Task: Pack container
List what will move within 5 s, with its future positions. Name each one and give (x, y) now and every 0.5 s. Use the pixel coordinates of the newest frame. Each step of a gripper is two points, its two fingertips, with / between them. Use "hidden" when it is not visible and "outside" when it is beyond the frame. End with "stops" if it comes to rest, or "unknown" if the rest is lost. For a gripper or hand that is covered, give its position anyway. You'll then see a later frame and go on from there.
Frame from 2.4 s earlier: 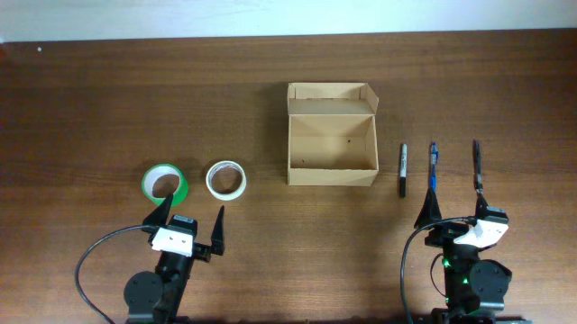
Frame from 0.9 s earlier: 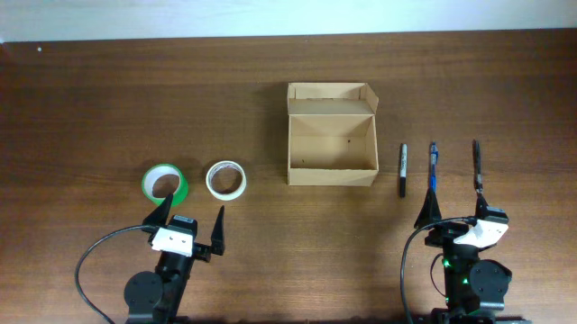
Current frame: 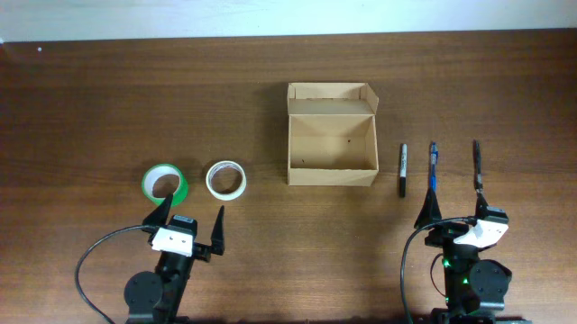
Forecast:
robot's left gripper: (173, 196)/(221, 207) (181, 196)/(227, 211) (161, 184)/(219, 210) (137, 157)/(210, 205) (150, 157)/(210, 178) (120, 135)/(178, 138) (131, 150)/(178, 146) (149, 161)/(186, 155) (152, 161)/(183, 157) (154, 159)/(182, 155) (170, 168)/(197, 166)
robot's right gripper: (433, 190)/(478, 198) (416, 197)/(459, 199) (436, 239)/(497, 218) (424, 243)/(476, 214) (438, 227)/(496, 207) (495, 204)/(575, 190) (493, 191)/(573, 179) (493, 191)/(573, 179) (493, 191)/(573, 179) (493, 191)/(573, 179) (488, 187)/(565, 178)

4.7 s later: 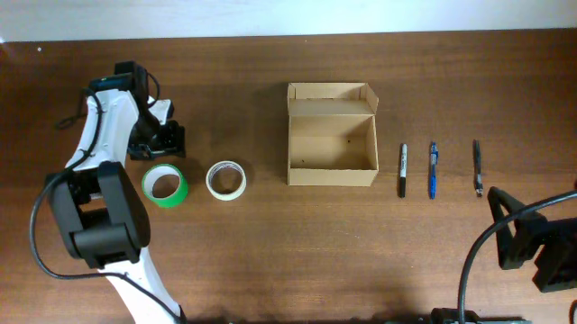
robot's left gripper: (158, 160)/(185, 157) (176, 171)/(204, 170) (168, 183)/(196, 181) (173, 195)/(201, 193) (176, 189)/(197, 187) (182, 182)/(190, 182) (186, 181)/(187, 181) (187, 88)/(188, 88) (335, 73)/(336, 74) (360, 156)/(361, 157) (338, 142)/(338, 142)
robot's right gripper: (493, 191)/(572, 179) (487, 182)/(563, 174) (484, 173)/(558, 166) (484, 173)/(558, 166) (484, 173)/(558, 166) (484, 173)/(558, 166) (484, 173)/(558, 166) (484, 174)/(559, 166) (500, 192)/outside (508, 209)/outside (513, 228)/outside

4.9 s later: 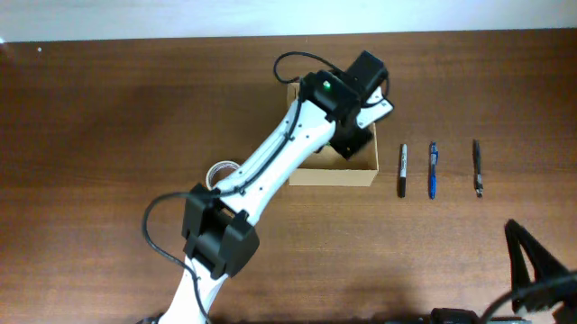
green tape roll: hidden (315, 131) (311, 136) (309, 145) (315, 141) hidden (311, 152) stops
robot's left gripper: (346, 142)/(347, 143) (327, 139)/(328, 140) (321, 148)/(322, 148) (320, 158)/(321, 159) (326, 151)/(327, 152) (321, 166)/(322, 166) (316, 159)/(328, 170) (316, 94)/(330, 104) (220, 96)/(238, 96) (245, 161)/(259, 161) (248, 180)/(262, 181)

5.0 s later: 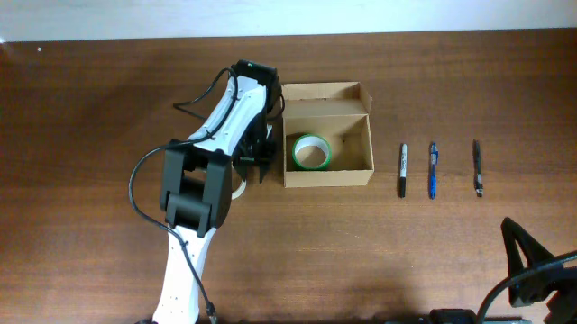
white tape roll: (226, 180) (227, 181) (226, 181) (226, 181) (226, 181) (225, 181) (250, 165) (276, 149) (308, 146) hidden (315, 145)
robot's left gripper: (247, 181)/(261, 183) (235, 177)/(250, 179) (240, 189)/(252, 191) (236, 187)/(248, 189) (239, 178)/(251, 181) (239, 187)/(248, 189) (242, 188)/(243, 188) (263, 69)/(264, 69) (345, 142)/(345, 143) (340, 159)/(341, 159) (330, 152)/(331, 152)
robot's right gripper: (506, 220)/outside (510, 219)/outside (510, 219)/outside (510, 219)/outside (510, 219)/outside (510, 219)/outside (510, 219)/outside (507, 220)/outside (503, 221)/outside (503, 221)/outside (508, 238)/outside

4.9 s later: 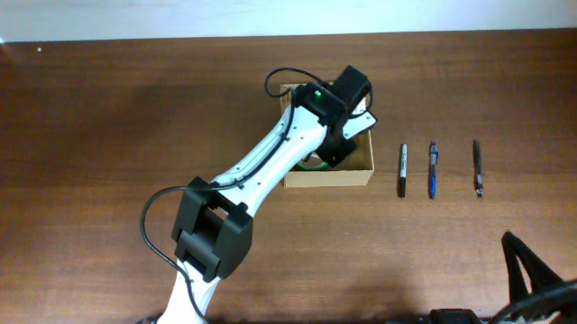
green tape roll: (311, 152) (311, 152) hidden hidden hidden (312, 167) stops
white tape roll: (316, 144) (311, 148) (311, 153) (310, 158) (310, 162) stops
cardboard box: (327, 135) (327, 135) (327, 135) (328, 138) (328, 143) stops
robot's left gripper: (332, 153)/(333, 153) (328, 159)/(328, 160) (325, 165)/(325, 166) (323, 170)/(323, 170) (316, 166)/(328, 179) (321, 135)/(345, 162) (287, 65)/(330, 97) (111, 61)/(198, 80) outside/(59, 194) outside/(92, 177) outside/(92, 176)
robot's right gripper: (507, 234)/outside (508, 238)/outside (508, 238)/outside (508, 238)/outside (508, 238)/outside (508, 238)/outside (494, 224)/(574, 216) (452, 201)/(514, 197) (413, 167)/(461, 167) (398, 160)/(431, 161) (396, 148)/(428, 152)

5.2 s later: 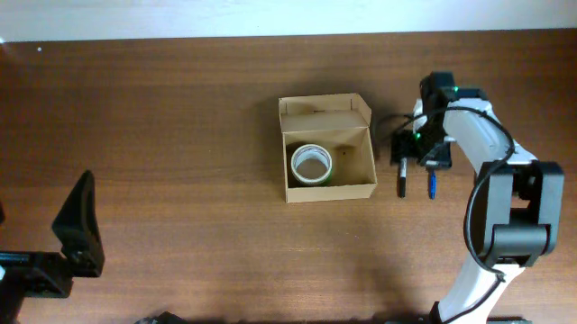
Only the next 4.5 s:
grey marker with black cap: (403, 170) (403, 170) (404, 170) (408, 172) (408, 175) (410, 141) (358, 146) (327, 149) (333, 139) (343, 136)
robot's right gripper: (393, 164)/(425, 168) (395, 172)/(422, 176) (398, 180)/(417, 182) (407, 183)/(410, 184) (409, 187)/(409, 187) (427, 141)/(427, 141) (355, 162)/(356, 162) (333, 161)/(334, 160) (339, 144)/(340, 144) (343, 145)/(343, 145)

